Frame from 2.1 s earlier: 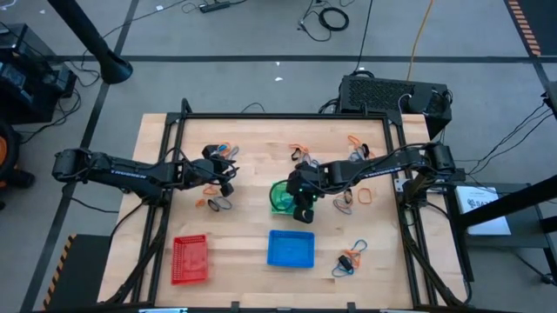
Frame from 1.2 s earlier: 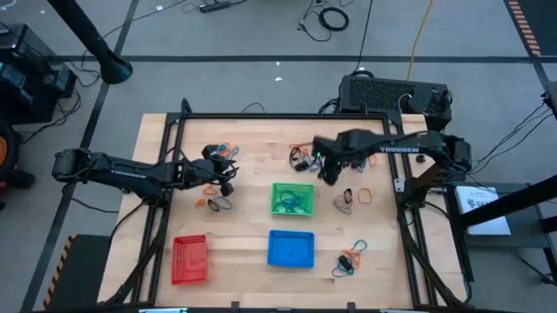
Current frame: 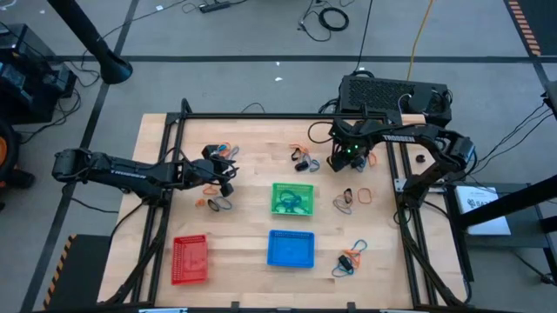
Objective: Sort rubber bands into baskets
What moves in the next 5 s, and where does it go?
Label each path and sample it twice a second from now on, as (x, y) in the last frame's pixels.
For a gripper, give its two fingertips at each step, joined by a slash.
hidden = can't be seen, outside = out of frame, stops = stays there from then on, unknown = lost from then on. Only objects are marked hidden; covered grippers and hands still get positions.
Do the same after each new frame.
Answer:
gray rubber band: hidden hidden hidden hidden hidden (354, 157) (336, 160) (301, 176) (289, 197) stops
robot's right gripper: (343, 162)/(346, 159) (345, 164)/(348, 162) (345, 164)/(348, 162) (347, 163)/(350, 161) (350, 163)/(353, 161) (346, 152)/(346, 152) (329, 152)/(329, 152) (300, 178)/(300, 178) (291, 194)/(291, 193) (291, 199)/(292, 197) (305, 210)/(306, 207)

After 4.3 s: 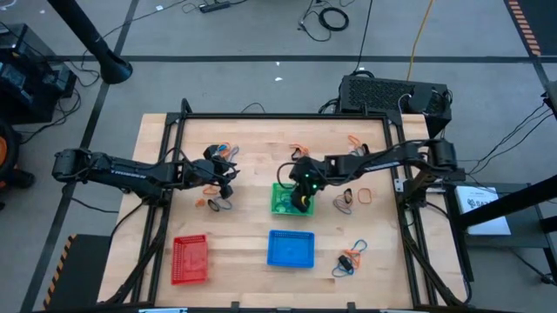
robot's right gripper: (291, 197)/(292, 195) (296, 205)/(297, 202) (326, 232)/(326, 229) (337, 271)/(337, 267) (340, 279)/(339, 275) (339, 276)/(337, 272) (340, 271)/(339, 267) stops

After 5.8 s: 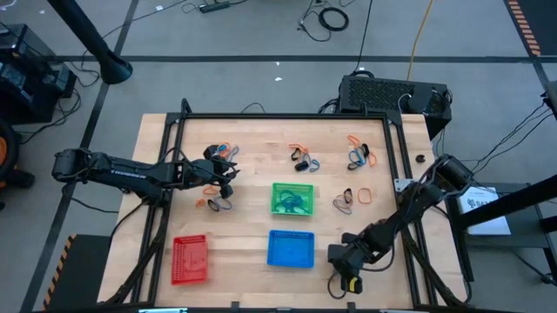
robot's right gripper: (342, 272)/(342, 272) (340, 270)/(340, 270) (351, 261)/(351, 261) (336, 242)/(336, 242) (295, 212)/(295, 212) (292, 197)/(292, 196) (305, 198)/(305, 192) (340, 209)/(341, 204) (344, 210)/(345, 206) (337, 216)/(337, 211) (333, 246)/(334, 241)

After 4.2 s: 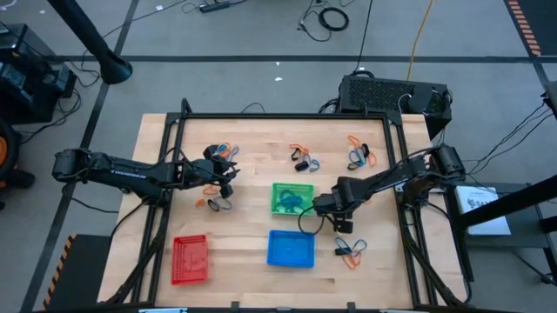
robot's right gripper: (342, 210)/(342, 205) (340, 231)/(340, 226) (332, 249)/(333, 244) (332, 242)/(335, 238) (334, 231)/(336, 226) (339, 208)/(341, 204) (340, 202)/(343, 198) (342, 199)/(343, 198) (327, 192)/(328, 192) (298, 190)/(298, 190) (291, 196)/(292, 194)

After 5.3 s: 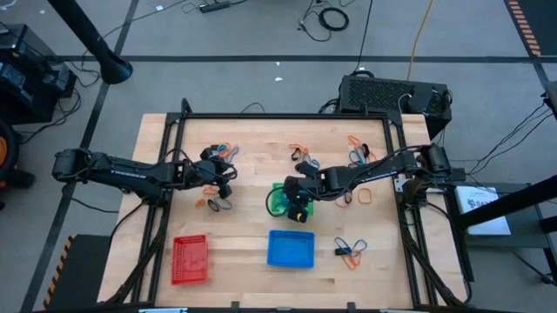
blue rubber band: (223, 151) hidden hidden hidden hidden hidden hidden (265, 193) (266, 195) (269, 194) (272, 193)
robot's left gripper: (234, 166)/(237, 172) (227, 146)/(232, 150) (221, 139)/(226, 142) (224, 143)/(228, 147) (222, 145)/(226, 148) (226, 144)/(227, 144) (256, 163)/(256, 164) (267, 192)/(267, 192) (269, 191)/(268, 192) (269, 191)/(268, 192) (270, 186)/(270, 186)
robot's right gripper: (291, 197)/(292, 193) (289, 195)/(290, 191) (288, 194)/(289, 190) (291, 195)/(292, 191) (291, 197)/(292, 193) (291, 197)/(291, 192) (278, 194)/(278, 190) (277, 194)/(277, 190) (273, 194)/(274, 190) stops

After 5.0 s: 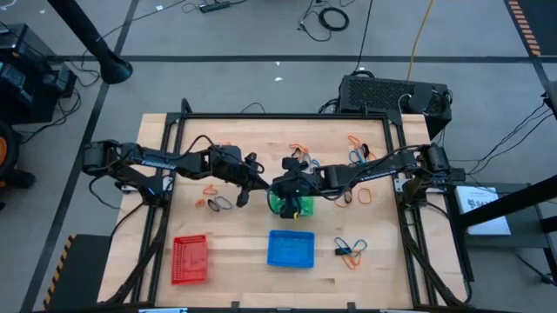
blue rubber band: (272, 193) (282, 197) (285, 200) (287, 201) (289, 201) (290, 201) (290, 201) (290, 201) (290, 201) (290, 201) hidden
gray rubber band: (223, 203) (223, 203) (223, 203) (223, 203) (223, 203) hidden hidden hidden hidden (248, 205) (258, 203)
robot's left gripper: (270, 186)/(270, 186) (267, 189)/(265, 198) (255, 187)/(255, 195) (253, 177)/(255, 186) (246, 185)/(247, 193) (238, 197)/(237, 205) (230, 203)/(229, 211) (224, 203)/(224, 211) (230, 207)/(230, 208) (252, 210)/(252, 210) (261, 207)/(261, 208)
robot's right gripper: (272, 190)/(272, 190) (288, 195)/(288, 195) (292, 204)/(292, 202) (293, 206)/(294, 204) (297, 204)/(298, 199) (311, 216)/(313, 210) (328, 246)/(329, 239) (328, 246)/(329, 240) (319, 240)/(319, 233) (286, 218)/(285, 212) (272, 208)/(271, 202)

